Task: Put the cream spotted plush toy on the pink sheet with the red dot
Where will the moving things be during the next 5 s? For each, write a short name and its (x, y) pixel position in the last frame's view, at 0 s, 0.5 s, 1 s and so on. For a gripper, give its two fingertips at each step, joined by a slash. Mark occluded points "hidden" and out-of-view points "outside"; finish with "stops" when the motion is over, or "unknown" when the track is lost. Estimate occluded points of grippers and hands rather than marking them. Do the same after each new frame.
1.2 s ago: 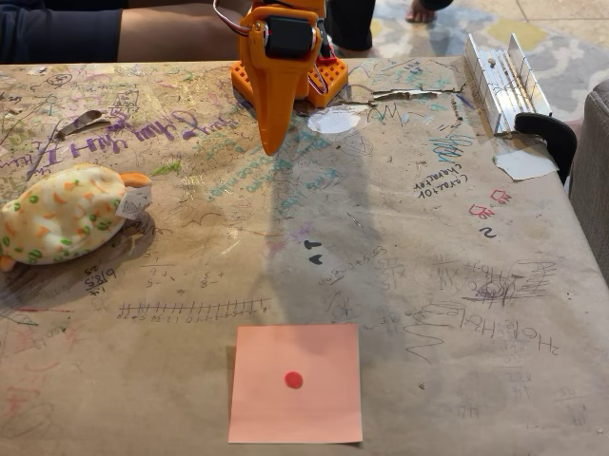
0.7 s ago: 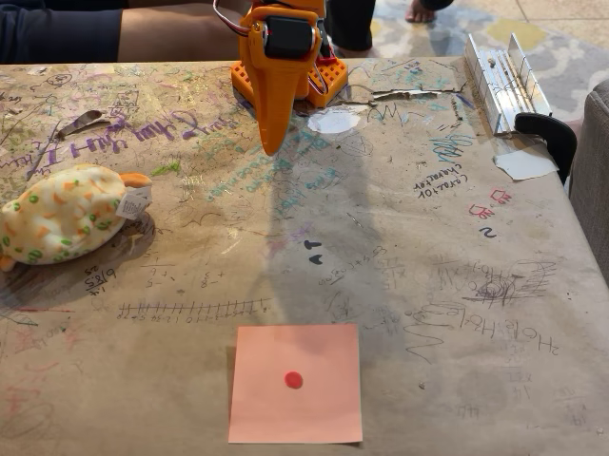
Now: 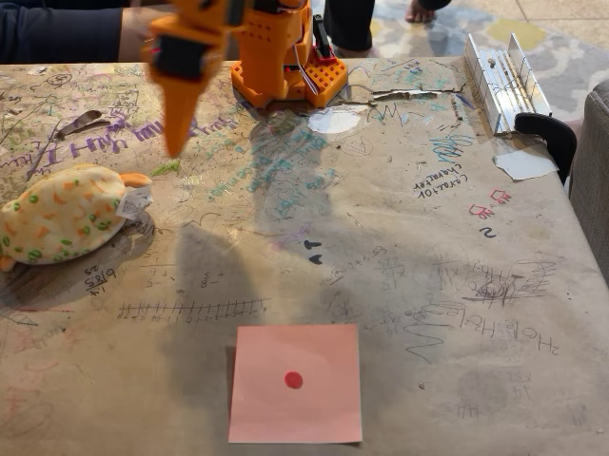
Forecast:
cream spotted plush toy: (66, 216) (66, 216) (66, 216) (66, 216) (65, 218) (77, 203) (92, 179) hidden hidden hidden (266, 344)
gripper: (179, 156)/(177, 158) (141, 167)/(117, 206) (103, 180)/(69, 226) (80, 187)/(44, 236) (100, 186)/(72, 238) (84, 196)/(77, 214) (137, 168)/(136, 170) outside outside (270, 46)/(278, 31) (237, 115)/(253, 116)

